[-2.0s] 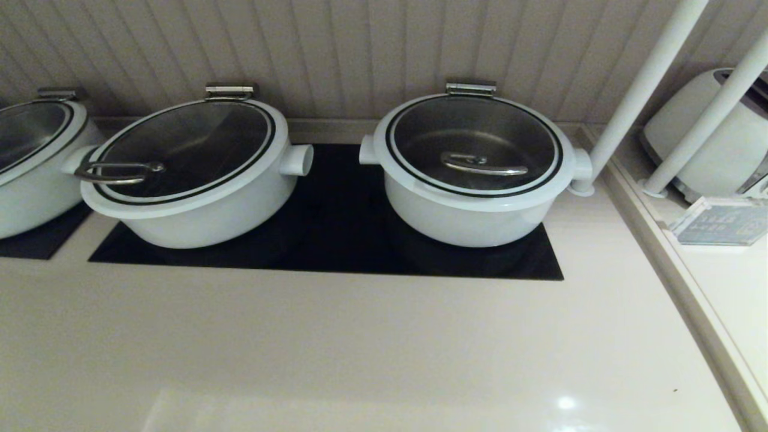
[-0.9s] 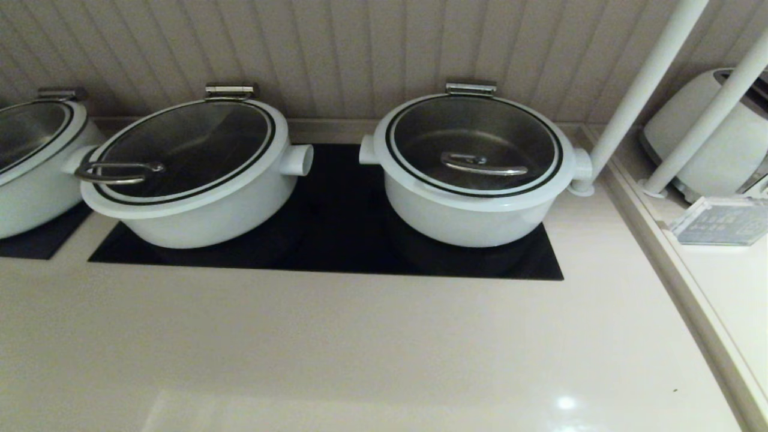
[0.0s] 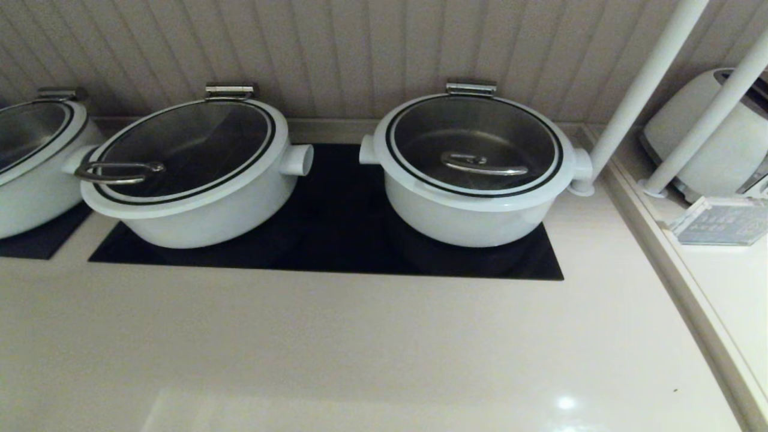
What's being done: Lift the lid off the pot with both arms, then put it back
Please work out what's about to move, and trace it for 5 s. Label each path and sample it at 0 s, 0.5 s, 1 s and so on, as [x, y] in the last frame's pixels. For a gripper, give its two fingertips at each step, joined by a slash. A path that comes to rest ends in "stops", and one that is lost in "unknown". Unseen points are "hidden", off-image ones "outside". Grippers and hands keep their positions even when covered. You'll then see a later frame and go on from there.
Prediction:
robot's left gripper: outside [84, 183]/[86, 185] [244, 145]/[245, 146] [338, 163]/[340, 164] [404, 165]/[405, 166] [439, 175]/[441, 176] [456, 196]/[458, 197] [474, 186]/[476, 187] [475, 199]/[476, 201] [473, 200]/[475, 201] [467, 185]/[469, 186]

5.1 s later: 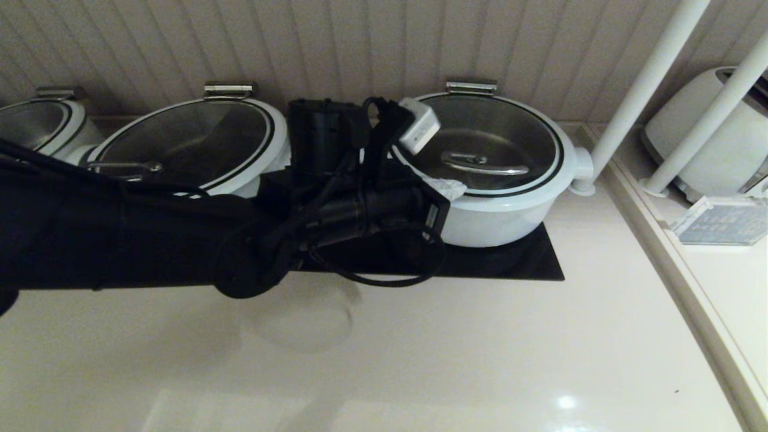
glass lid with white rim: [475, 148] [475, 147] [477, 145] [478, 143] [479, 141] [479, 139] [477, 135] stops
robot's left gripper: [467, 184]/[469, 185] [472, 167]/[473, 168] [476, 156]/[478, 157] [477, 146]/[479, 147] [475, 138]/[476, 139] [476, 131]/[478, 132] [473, 130]/[475, 131] [473, 116]/[475, 117] stops
robot's right gripper: outside outside outside outside outside [719, 300]/[721, 298] [613, 231]/[615, 230] [573, 225]/[575, 224] [555, 188]/[556, 187] [543, 172]/[544, 171] [544, 167]/[546, 167]

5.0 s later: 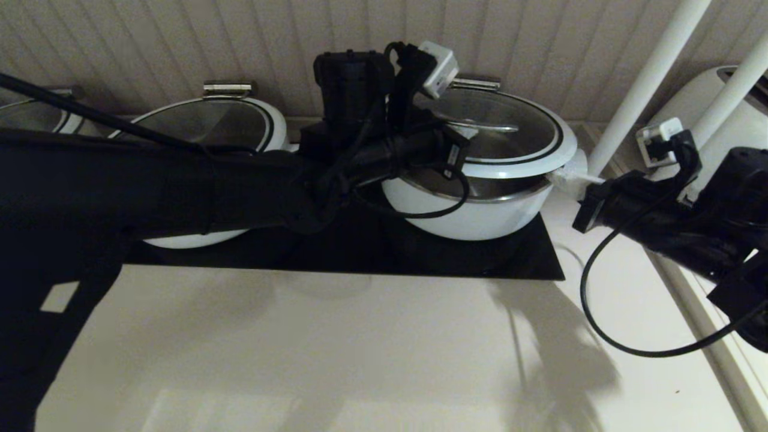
robot's left gripper: [473, 116]/[475, 117] [470, 114]/[472, 115] [458, 125]/[460, 126] [425, 116]/[427, 117] [409, 100]/[411, 100] [391, 110]/[393, 110] [378, 182]/[380, 183] [394, 176]/[395, 177] [406, 166]/[408, 167] [409, 149]/[411, 150] [413, 142]/[414, 143]
robot's right gripper: [544, 167]/[546, 167] [549, 155]/[550, 154] [552, 152]/[554, 152] [554, 149]/[556, 148] stops

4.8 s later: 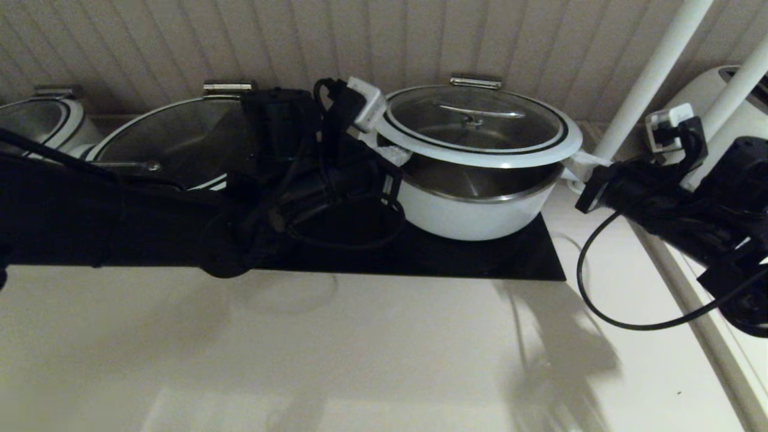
glass lid with white rim: [476, 121] [476, 120] [476, 118] [477, 114] [478, 111] [479, 105] [478, 105] [478, 106] [478, 105] [480, 99] [482, 94]
robot's left gripper: [412, 147]/[413, 148] [413, 138]/[414, 139] [413, 134]/[415, 135] [416, 119]/[418, 120] [417, 118]/[419, 119] [417, 106]/[419, 107] [416, 103]/[418, 104] [418, 109]/[420, 110] [418, 110]/[420, 111] [420, 92]/[422, 93] [420, 86]/[422, 87]
robot's right gripper: [556, 146]/[558, 145] [562, 154]/[564, 153] [577, 181]/[579, 181] [601, 212]/[603, 211] [642, 252]/[644, 251] [682, 297]/[684, 296] [754, 388]/[757, 387] outside outside outside outside

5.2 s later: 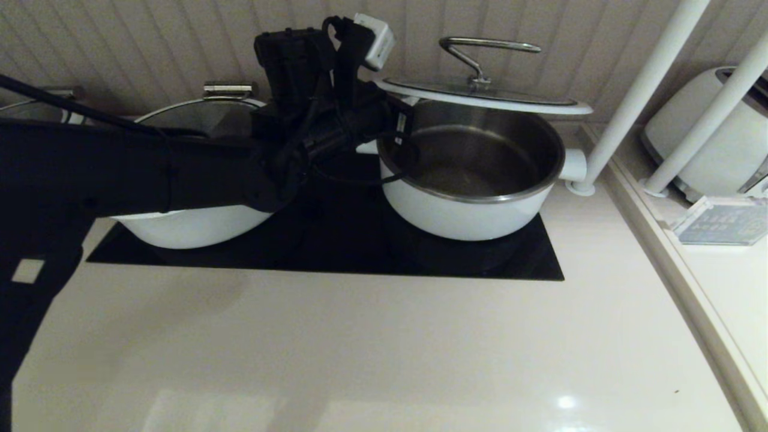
glass lid with white rim: [482, 92] [484, 76] [485, 63] [486, 61] [487, 60] [488, 55] [490, 48] [494, 40] [499, 33] [490, 65] [479, 101]
robot's left gripper: [420, 83]/[422, 83] [414, 62]/[416, 62] [414, 43]/[416, 44] [415, 42]/[417, 42] [416, 43]/[418, 44] [417, 32]/[419, 33] [413, 25]/[415, 26] [406, 3]/[408, 3] outside outside outside

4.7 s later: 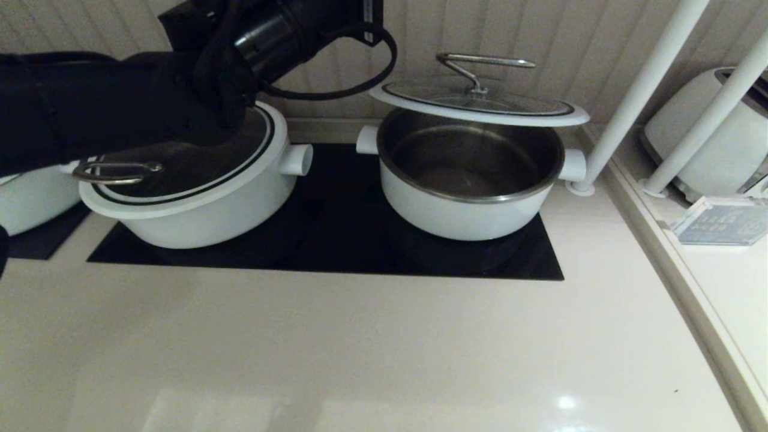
glass lid with white rim: [479, 101] [479, 101] [479, 101] [479, 101] [479, 101] [479, 100] [480, 96] [485, 76] [489, 57] [491, 48] [493, 43]
robot's left gripper: outside outside [377, 17]/[378, 18] [388, 124]/[389, 125] [402, 144]/[403, 145] [408, 130]/[410, 131] [408, 96]/[410, 97] [413, 72]/[415, 73] [415, 30]/[417, 31] [414, 18]/[416, 19] [416, 0]/[418, 2]

